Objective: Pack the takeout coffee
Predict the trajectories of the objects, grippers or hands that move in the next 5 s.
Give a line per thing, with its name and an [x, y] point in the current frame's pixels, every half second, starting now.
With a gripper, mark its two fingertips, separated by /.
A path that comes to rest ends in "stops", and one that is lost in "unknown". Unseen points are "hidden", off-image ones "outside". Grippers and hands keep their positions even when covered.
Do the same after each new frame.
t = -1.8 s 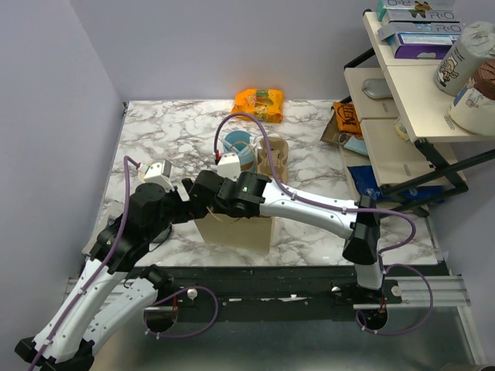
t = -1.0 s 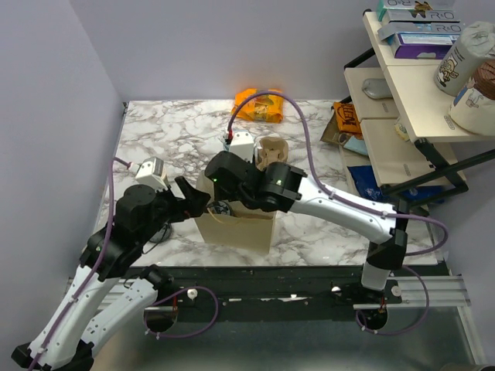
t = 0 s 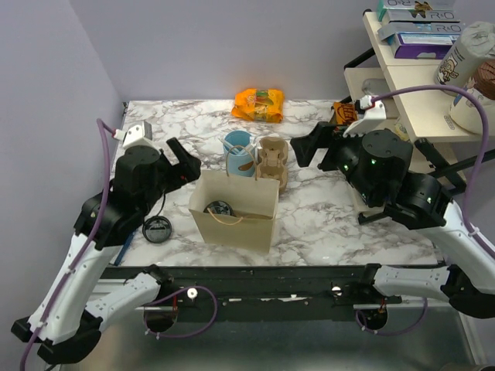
brown paper bag: [234, 210] [234, 210] [234, 210] [234, 210] [234, 210] [234, 210] [234, 210] [235, 210] [236, 211] [247, 211] [269, 208]
coffee cup with black lid: [220, 213] [220, 213] [220, 213] [220, 213] [220, 213] [220, 213] [220, 213] [220, 213] [220, 213] [231, 211] [250, 209]
robot's left gripper: [170, 171]/[197, 160] [160, 132]/[184, 120] [172, 124]/[195, 119] [176, 129]/[198, 124] [176, 132]/[199, 128] [180, 137]/[201, 133] [180, 138]/[202, 134] [181, 139]/[202, 135] [182, 140]/[203, 136] [187, 142]/[209, 138] [191, 144]/[213, 141]
robot's right gripper: [295, 138]/[325, 137] [294, 139]/[325, 138] [289, 120]/[319, 120] [262, 148]/[280, 132] [264, 185]/[272, 163] [256, 191]/[261, 173] [258, 186]/[259, 181] [259, 185]/[259, 185] [264, 184]/[264, 184] [278, 185]/[278, 185] [296, 185]/[296, 185]

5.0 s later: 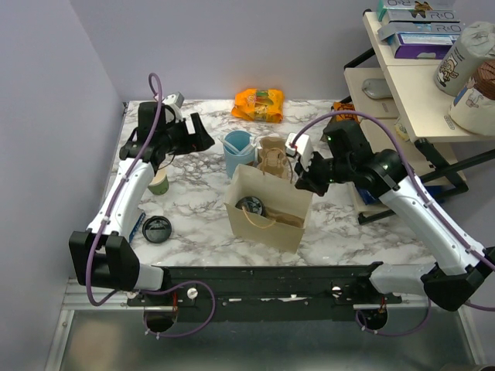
white wrapped straw: [231, 148] [231, 148] [231, 148] [231, 148] [231, 148] [233, 148] [234, 141] [218, 107] [224, 132] [252, 191] [283, 202]
robot's left gripper: [191, 144]/[213, 141] [196, 142]/[217, 138] [211, 134]/[229, 132] [215, 133]/[225, 133] [222, 132]/[226, 132] [225, 136]/[225, 136] [224, 125]/[224, 125] [207, 95]/[207, 95] [188, 111]/[188, 111] [222, 168]/[222, 168] [267, 181]/[267, 181]
robot's right gripper: [296, 186]/[296, 186] [297, 184]/[298, 183] [296, 188]/[303, 172] [299, 178]/[313, 155] [304, 165]/[324, 145] [308, 165]/[328, 145] [313, 156]/[338, 139] [325, 146]/[354, 133] [332, 150]/[360, 139] [330, 151]/[358, 140] [327, 152]/[355, 141]

